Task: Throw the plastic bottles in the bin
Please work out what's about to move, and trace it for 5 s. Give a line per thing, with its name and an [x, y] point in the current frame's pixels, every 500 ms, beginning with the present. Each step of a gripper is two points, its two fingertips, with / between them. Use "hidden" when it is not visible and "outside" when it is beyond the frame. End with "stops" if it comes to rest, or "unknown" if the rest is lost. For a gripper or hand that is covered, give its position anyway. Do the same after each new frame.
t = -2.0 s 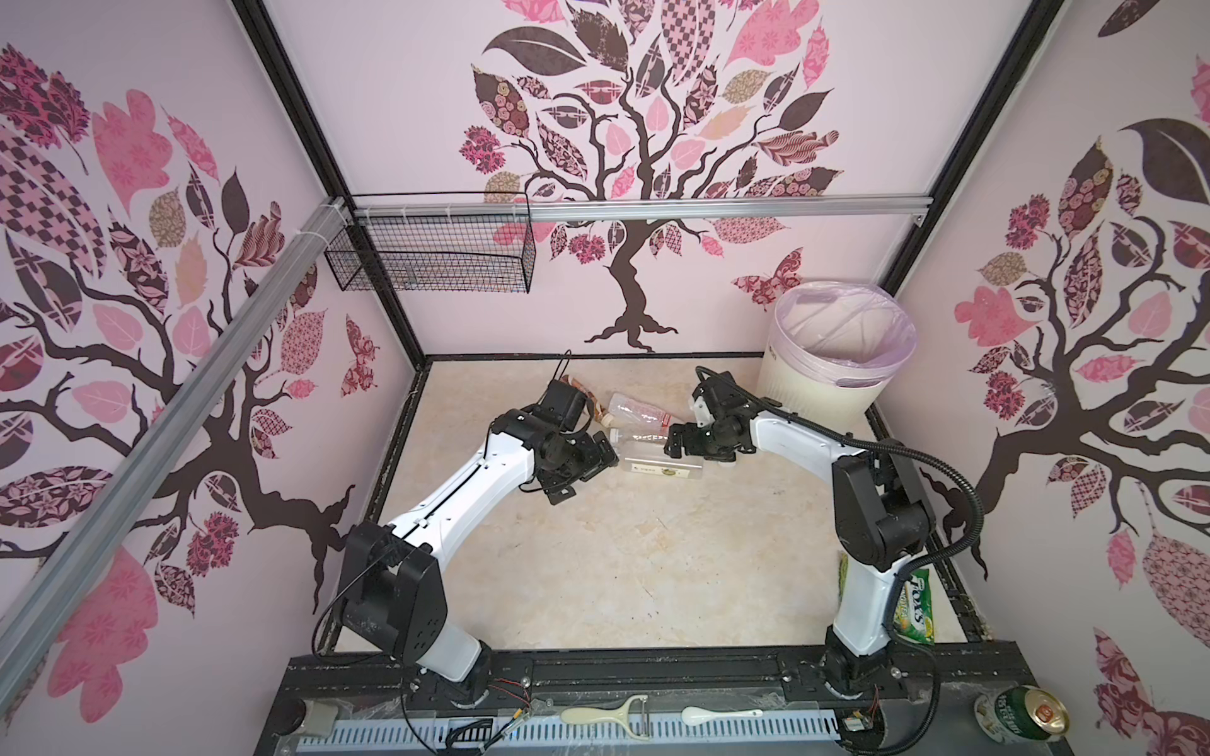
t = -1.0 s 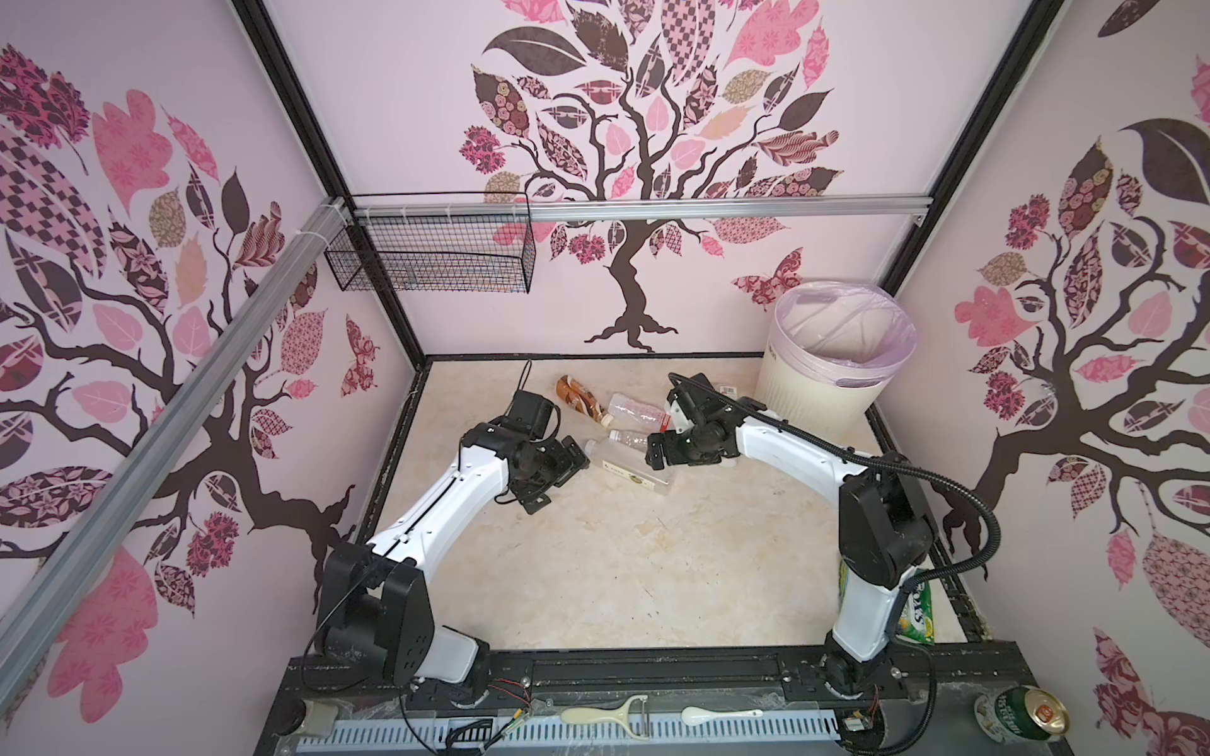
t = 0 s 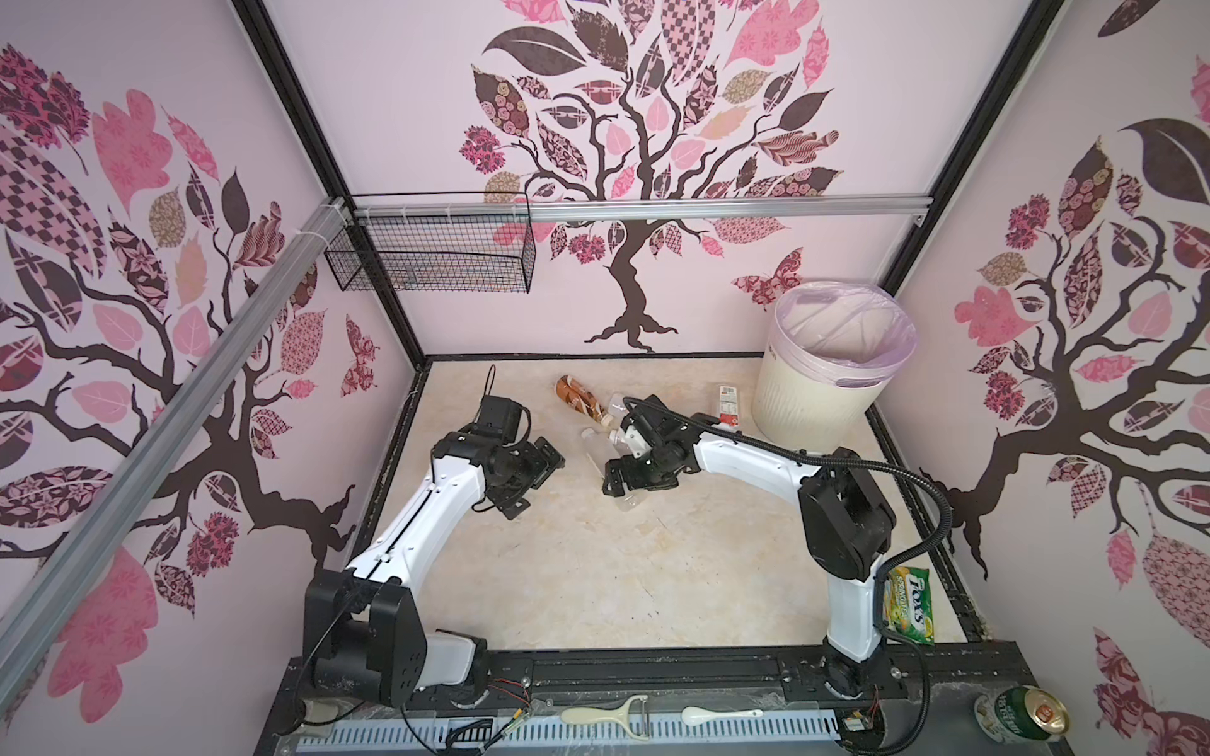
square clear bottle with white label: [611, 467] [613, 471] [613, 471] [614, 472] [614, 472] hidden [633, 431] [644, 434] [648, 438] [650, 438] [677, 411]
robot's left gripper: [530, 503]/[563, 466] [523, 500]/[555, 463] [565, 496]/[602, 467] [589, 490]/[630, 476] [599, 498]/[629, 492] [594, 505]/[617, 503] [619, 475]/[641, 472] [636, 472]/[657, 469] [641, 472]/[661, 469] stops
robot's right gripper: [603, 492]/[642, 486] [600, 478]/[638, 476] [681, 434]/[721, 443] [696, 444]/[738, 451] [697, 446]/[739, 454] [690, 442]/[730, 454] [681, 413]/[716, 433] [668, 387]/[698, 413] [643, 401]/[672, 423] [637, 407]/[658, 421] [643, 404]/[662, 416]

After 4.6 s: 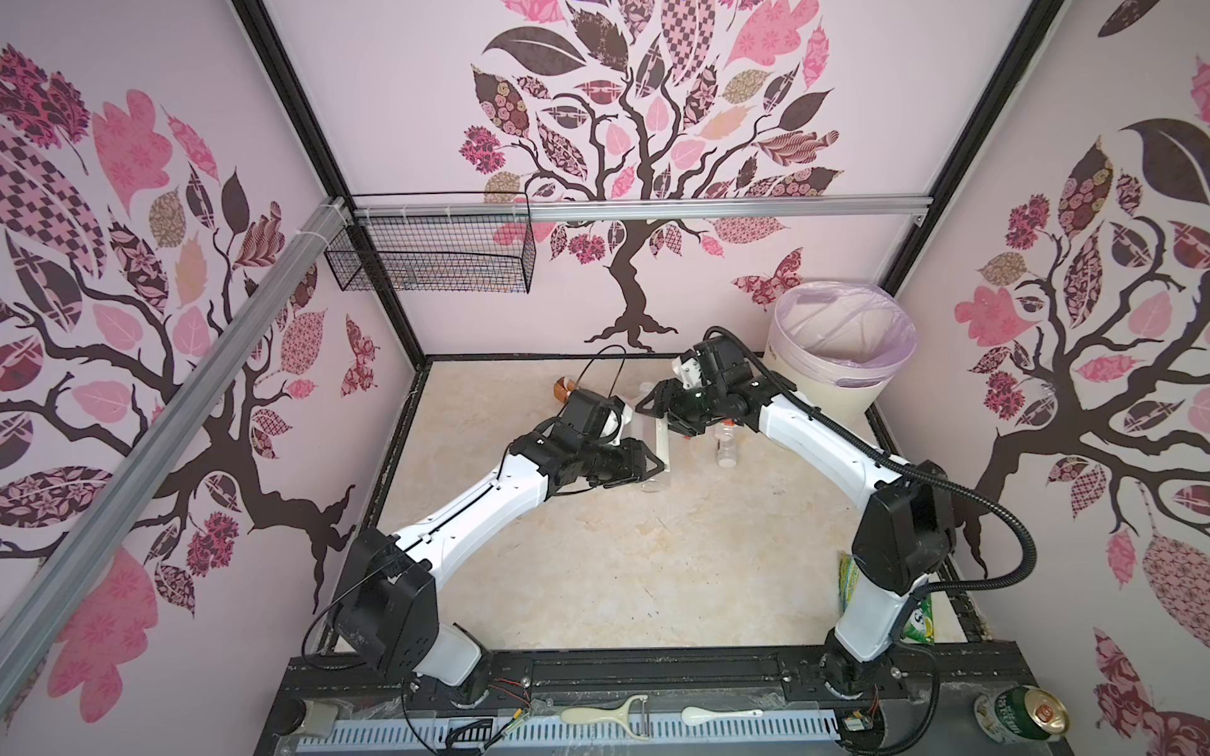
square clear bottle with white label: [650, 438] [684, 404] [734, 355] [836, 265] [875, 238] hidden hidden hidden hidden hidden hidden
robot's left gripper: [643, 473]/[662, 468] [634, 464]/[667, 456] [643, 383]/[687, 369] [698, 347]/[745, 330] [691, 349]/[735, 328] [675, 353]/[716, 328] [659, 368]/[701, 342] [651, 429]/[691, 407] [694, 460]/[734, 446] [718, 453]/[757, 442] [715, 454]/[752, 443]
robot's right gripper: [638, 408]/[657, 421] [650, 395]/[669, 407] [720, 332]/[742, 344] [866, 192]/[898, 208] [841, 231]/[888, 249] [826, 263]/[879, 283] [800, 265]/[853, 287] [780, 318]/[832, 340] [819, 321]/[862, 357] [828, 340]/[871, 379] [812, 352]/[849, 394]

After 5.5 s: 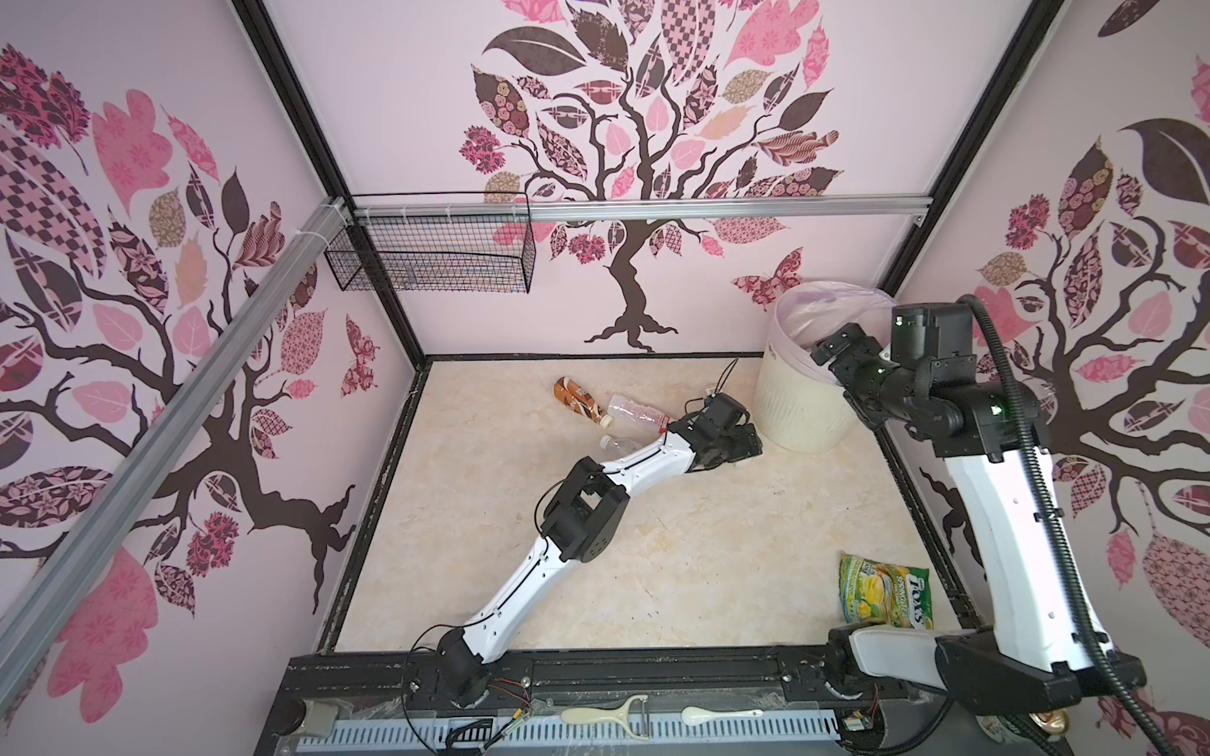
bottle with red and white label: hidden hidden [733, 442] [737, 474] [721, 444] [715, 447] [732, 462] [740, 476] [745, 484] [747, 486] [747, 448]
robot's left gripper: [724, 453]/[758, 442] [735, 452]/[753, 444] [728, 479]/[743, 473] [733, 513]/[750, 509] [712, 497]/[730, 494] [706, 495]/[725, 493] [719, 513]/[738, 512] [726, 522]/[745, 522] [731, 530]/[750, 530] [732, 532]/[751, 532] [709, 515]/[753, 509]
robot's right gripper: [814, 345]/[850, 390] [812, 350]/[844, 397] [780, 369]/[803, 421] [772, 384]/[794, 436] [777, 375]/[802, 426] [749, 422]/[780, 465] [746, 430]/[778, 468] [737, 438]/[773, 469] [729, 437]/[760, 464] [732, 442]/[754, 460] [738, 423]/[758, 439]

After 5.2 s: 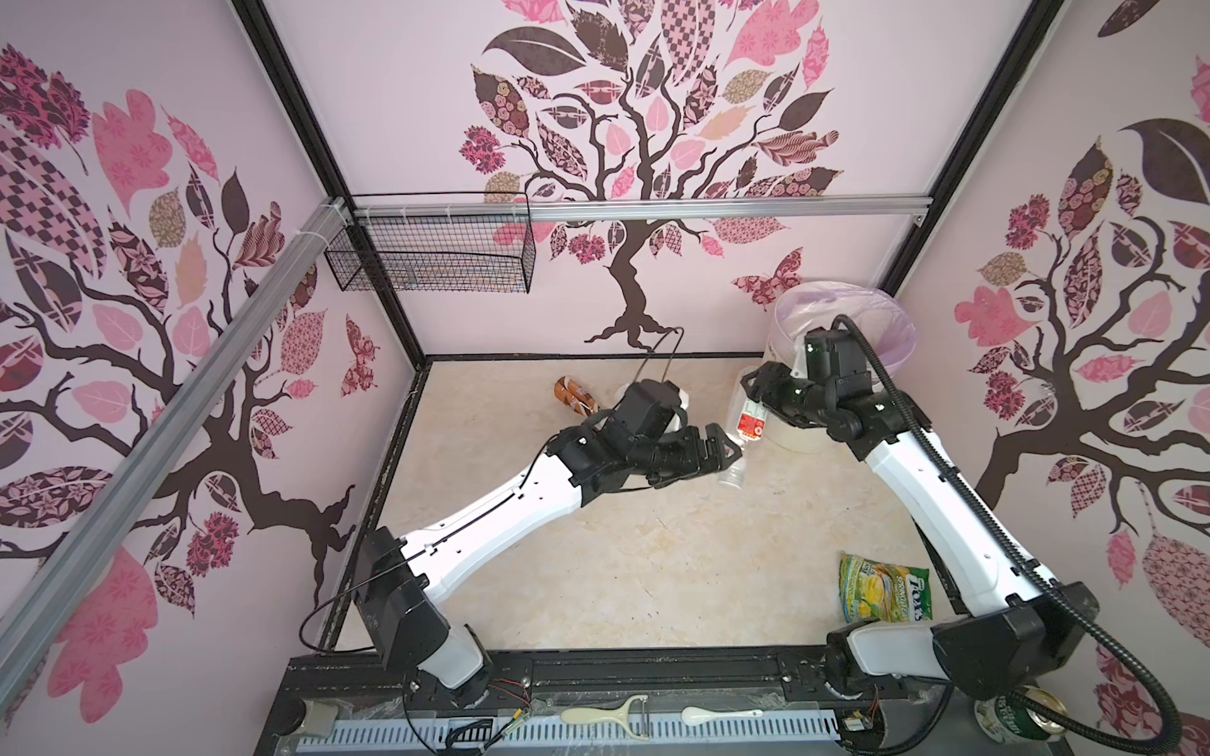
bottle with red and white label: [747, 429] [843, 300] [836, 295] [838, 340] stops
robot's left gripper: [695, 468]/[740, 454] [695, 404]/[741, 386] [677, 397]/[719, 375] [660, 414]/[699, 390] [646, 432]/[685, 404] [567, 484]/[601, 449] [540, 503]/[571, 464] [538, 519]/[569, 478] [539, 534]/[570, 493] stops
robot's right gripper: [744, 380]/[765, 394] [858, 229]/[891, 241] [878, 194]/[914, 208] [834, 243]/[888, 263] [824, 238]/[872, 269] [679, 331]/[729, 337] [652, 422]/[697, 415] [633, 456]/[672, 444] [619, 467]/[654, 454] [618, 473]/[643, 462] [620, 481]/[648, 468]

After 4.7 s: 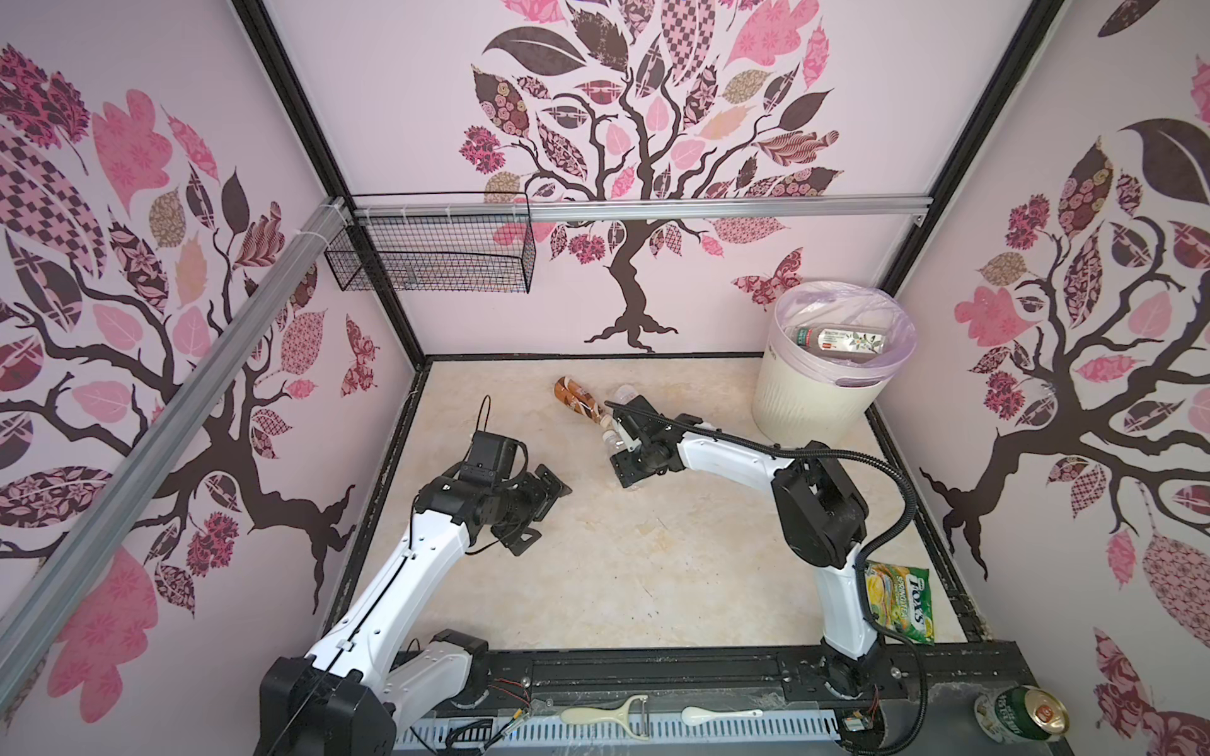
small clear bottle with white cap: [628, 455] [631, 473] [635, 491] [641, 501] [647, 505] [647, 505] [647, 505] [644, 503] [645, 494] [658, 468] [671, 442]
robot's left gripper: [541, 534]/[571, 492] [541, 534]/[571, 492] [551, 528]/[578, 487] [587, 507]/[617, 472] [636, 513]/[676, 492] [632, 527]/[672, 515] [634, 527]/[667, 521] [637, 524]/[659, 522] [645, 511]/[666, 508] [668, 488]/[687, 485] [672, 482]/[691, 479]
robot's right gripper: [618, 473]/[645, 461] [623, 483]/[645, 473] [638, 520]/[663, 509] [655, 510]/[697, 494] [733, 474]/[782, 476] [734, 473]/[784, 477] [731, 475]/[780, 480] [728, 476]/[775, 481] [710, 460]/[755, 469] [691, 399]/[729, 417] [677, 403]/[703, 420]

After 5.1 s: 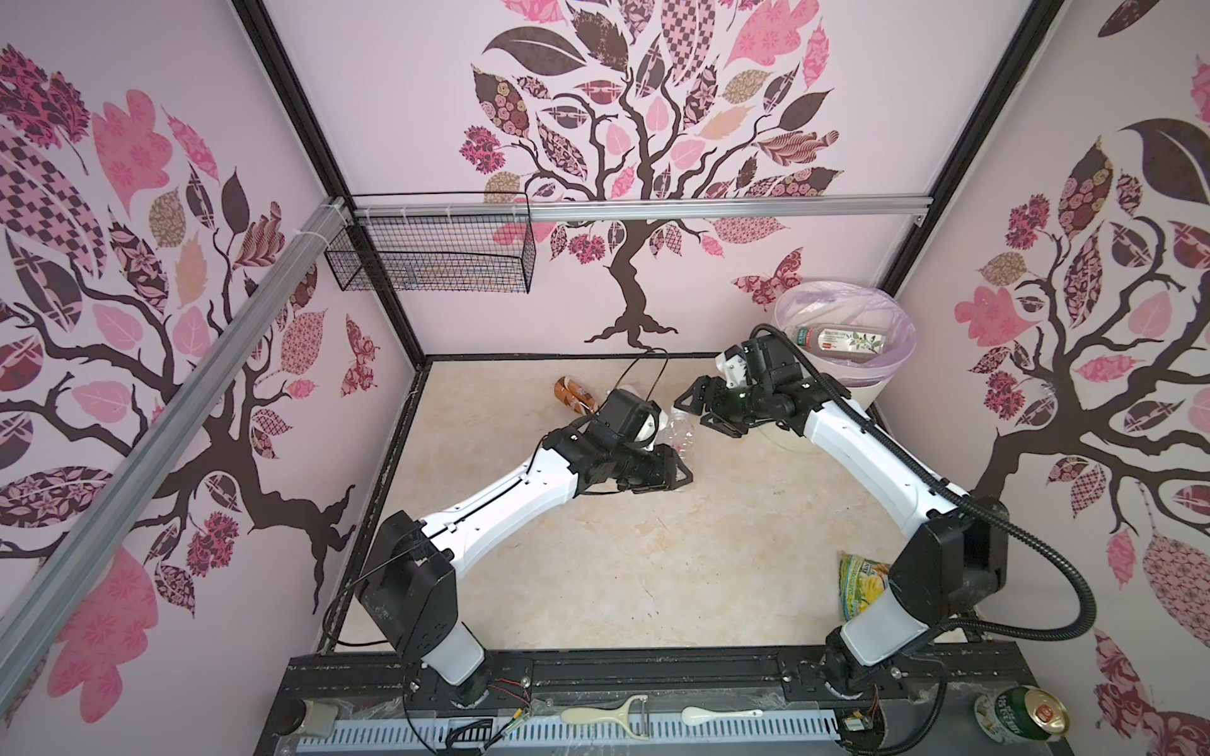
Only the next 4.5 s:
small clear bottle with white cap: [673, 438] [676, 438] [681, 430] [697, 403] [759, 321] [810, 296] [824, 327] hidden hidden hidden
robot's left gripper: [672, 482]/[691, 479] [675, 480]/[693, 478] [671, 478]/[695, 474] [653, 463]/[694, 452] [655, 381]/[699, 364] [661, 365]/[704, 346] [650, 383]/[693, 363] [632, 397]/[676, 378] [569, 425]/[610, 400] [550, 458]/[587, 428]
robot's right gripper: [676, 404]/[701, 420] [669, 410]/[686, 420] [675, 405]/[687, 411] [690, 376]/[703, 382] [759, 258]/[775, 265] [890, 170]/[912, 180] [827, 256]/[879, 277] [819, 233]/[871, 257] [680, 345]/[726, 350] [669, 424]/[710, 423]

